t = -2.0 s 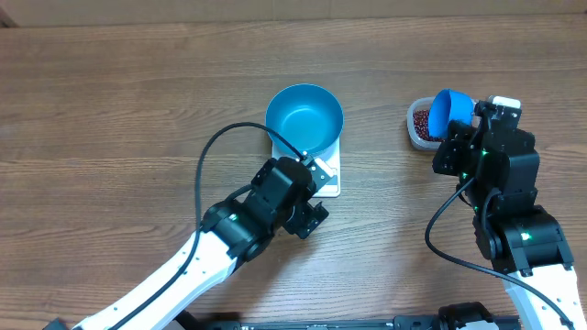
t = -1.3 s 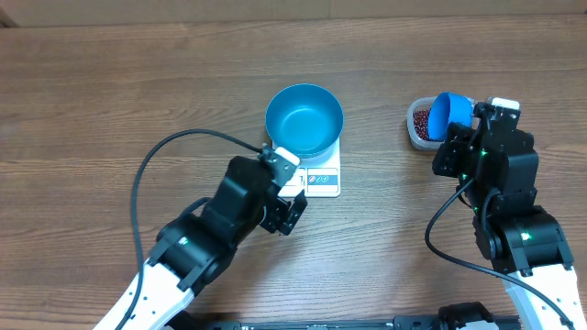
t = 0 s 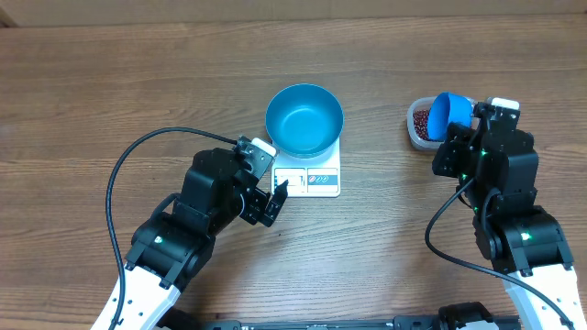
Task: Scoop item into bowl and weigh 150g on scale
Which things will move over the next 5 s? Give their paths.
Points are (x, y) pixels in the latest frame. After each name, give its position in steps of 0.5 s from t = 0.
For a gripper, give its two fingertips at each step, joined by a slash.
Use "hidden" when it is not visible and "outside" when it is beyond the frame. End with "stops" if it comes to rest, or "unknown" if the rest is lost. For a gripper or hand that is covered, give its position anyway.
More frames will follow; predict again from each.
robot's right gripper: (453, 128)/(453, 128) (453, 128)/(453, 128) (453, 128)/(453, 128) (453, 129)/(453, 129) (453, 129)/(453, 129) (452, 131)/(452, 131) (467, 101)/(467, 101) (469, 106)/(469, 106) (455, 111)/(455, 111) (453, 111)/(453, 111) (444, 116)/(444, 116)

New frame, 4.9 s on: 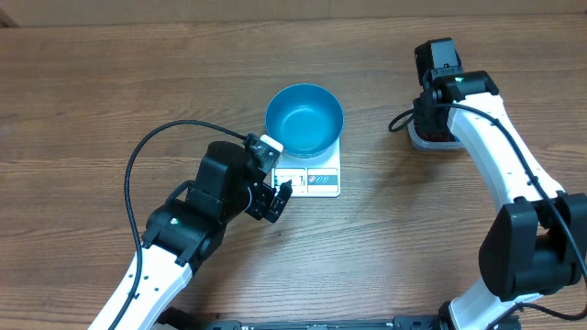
blue plastic scoop: hidden hidden (451, 127) (449, 127) (445, 125) (445, 123) (447, 123) (450, 121) (454, 117) (459, 113) (457, 106)
robot's right gripper: (447, 115)/(447, 115) (437, 118)/(437, 118) (440, 121)/(440, 121) (442, 123)/(442, 123) (436, 122)/(436, 122) (447, 120)/(447, 120) (454, 123)/(454, 123) (459, 124)/(459, 124) (483, 125)/(483, 125) (481, 118)/(481, 118) (480, 111)/(480, 111)

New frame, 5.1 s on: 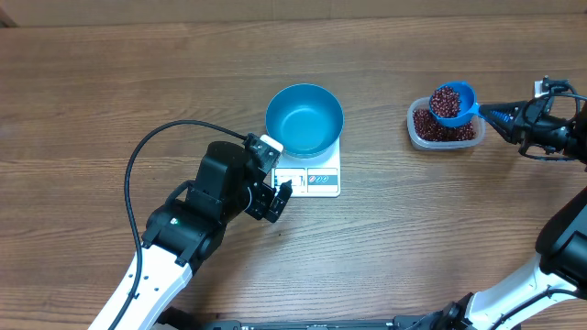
blue plastic scoop: (456, 105) (440, 93) (376, 91) (341, 95) (320, 98) (317, 99) (315, 98) (314, 90) (314, 84) stops
robot's right gripper: (479, 111)/(479, 111) (463, 100)/(463, 100) (402, 96)/(402, 96) (351, 98)/(351, 98) (341, 98)/(341, 98) (332, 101)/(332, 101) (332, 99)/(332, 99) (330, 90)/(330, 90) stops

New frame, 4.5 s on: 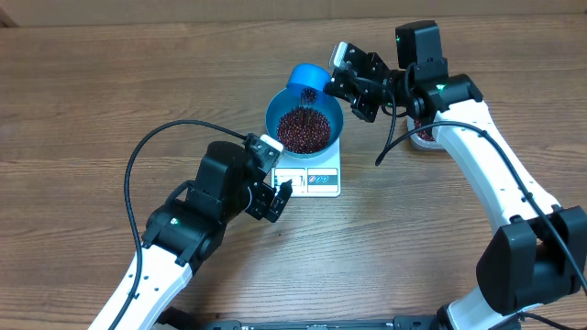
blue plastic scoop: (310, 82) (310, 82) (309, 83) hidden hidden hidden (449, 126) stops
robot's right gripper: (327, 87)/(327, 87) (327, 87)/(327, 86) (327, 86)/(327, 86) (352, 76)/(352, 76) (420, 61)/(420, 61) (464, 86)/(464, 86) (452, 106)/(452, 106) (443, 114)/(443, 114) (428, 117)/(428, 117) (431, 115)/(431, 115) (437, 112)/(437, 112)

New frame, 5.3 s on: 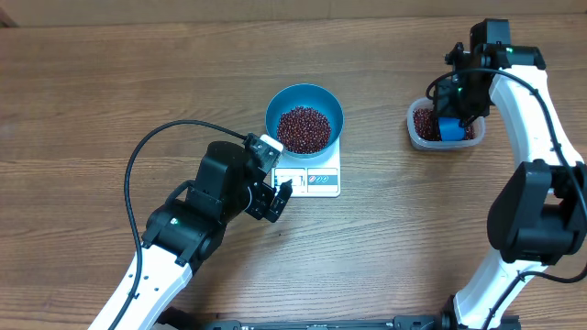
blue plastic scoop: (451, 126) (460, 122) (460, 122) (450, 123) (443, 122) (443, 122) (451, 121) (457, 118) (456, 110) (451, 106) (416, 100)
robot's right gripper: (440, 111)/(440, 111) (461, 109)/(461, 109) (458, 110)/(458, 110) (447, 112)/(447, 112) (443, 111)/(443, 111) (450, 112)/(450, 112) (457, 113)/(457, 113) (485, 113)/(485, 113) (482, 105)/(482, 105) (476, 103)/(476, 103) (441, 95)/(441, 95)

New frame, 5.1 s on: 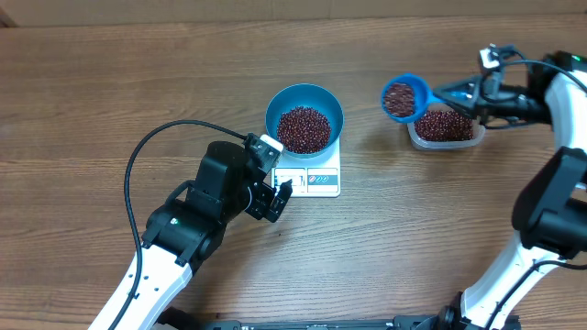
blue plastic scoop: (408, 98) (341, 101) (334, 95) (327, 90) (316, 105) (318, 102) (313, 100) (313, 98) (314, 95) (309, 93) (305, 86)
robot's right gripper: (429, 92)/(429, 92) (366, 91)/(366, 91) (345, 84)/(345, 84) (342, 74)/(342, 74) (326, 81)/(326, 81) (328, 76)/(328, 76) (319, 76)/(319, 76) (314, 78)/(314, 78) (311, 80)/(311, 80) stops

